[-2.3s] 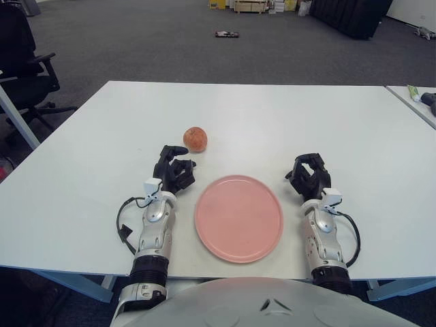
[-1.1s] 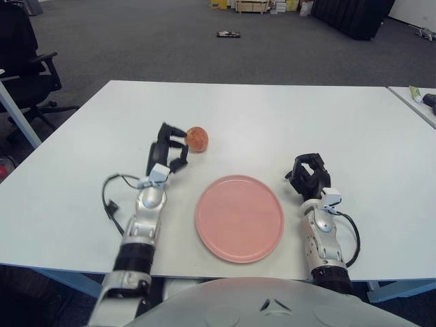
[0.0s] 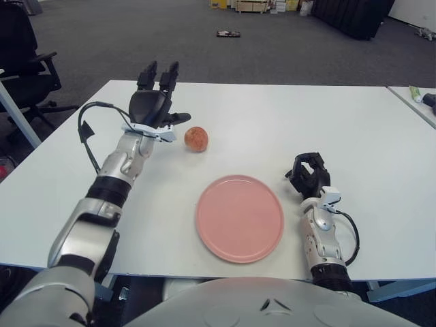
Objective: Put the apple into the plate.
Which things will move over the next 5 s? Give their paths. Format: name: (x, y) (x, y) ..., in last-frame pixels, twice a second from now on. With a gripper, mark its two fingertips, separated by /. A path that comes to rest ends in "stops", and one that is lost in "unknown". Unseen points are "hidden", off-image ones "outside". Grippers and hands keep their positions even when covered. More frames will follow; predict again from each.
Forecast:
left gripper: (190, 117)/(176, 63) (198, 128)/(198, 77) (197, 137)/(207, 93) (195, 144)/(206, 105) (197, 147)/(206, 109) (199, 149)/(207, 112) (204, 153)/(210, 117) (208, 158)/(214, 122) (208, 160)/(213, 124) (204, 159)/(209, 125) (200, 159)/(205, 125)
right gripper: (298, 161)/(296, 159) (298, 161)/(296, 158) (298, 161)/(296, 158) (298, 161)/(297, 158) (299, 161)/(298, 158) (300, 161)/(299, 159) (302, 162)/(301, 159) (303, 163)/(303, 160) (305, 164)/(304, 160) (308, 165)/(307, 161) (312, 165)/(310, 162)

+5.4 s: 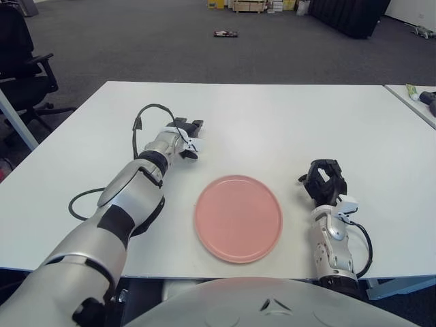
red apple: hidden hidden (178, 142) (177, 142) (176, 142) (176, 142) (183, 140) (191, 131) (205, 117) (221, 125) (235, 153)
left gripper: (198, 158)/(202, 125) (191, 155)/(195, 126) (185, 154)/(190, 130) (183, 154)/(188, 131) (182, 154)/(187, 132) (183, 153)/(187, 132) (190, 150)/(192, 130) (199, 142)/(201, 122) (212, 130)/(217, 107) (225, 142)/(236, 117) (234, 172)/(253, 150)

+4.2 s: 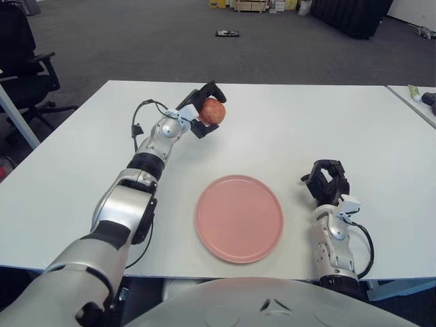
red apple: (212, 112) (227, 134) (240, 166) (234, 194) (231, 203) (226, 206) (231, 210) (241, 209) (246, 213) stops
left gripper: (218, 126)/(225, 101) (230, 153)/(244, 128) (236, 185)/(259, 166) (224, 208)/(253, 199) (219, 216)/(249, 211) (213, 220)/(245, 214) (218, 227)/(252, 215) (230, 223)/(266, 205) (236, 204)/(276, 183) (227, 172)/(269, 144) (208, 147)/(238, 106)

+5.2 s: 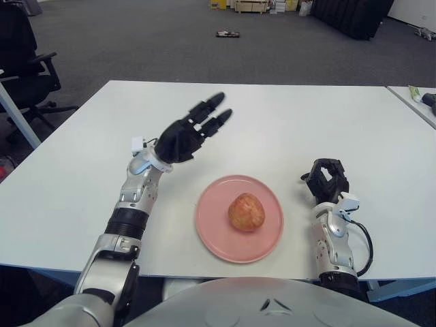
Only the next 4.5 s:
left gripper: (200, 142)/(223, 94) (198, 144)/(211, 109) (197, 146)/(199, 124) (193, 147)/(188, 137) (182, 146)/(186, 139) (186, 145)/(186, 140) (186, 146)/(185, 141) (187, 147)/(185, 143) stops
right gripper: (317, 165)/(316, 161) (317, 165)/(315, 161) (316, 165)/(315, 161) (315, 165)/(314, 161) (315, 165)/(314, 161) (313, 164)/(311, 161) (310, 163)/(308, 160) (306, 162)/(305, 158) stops

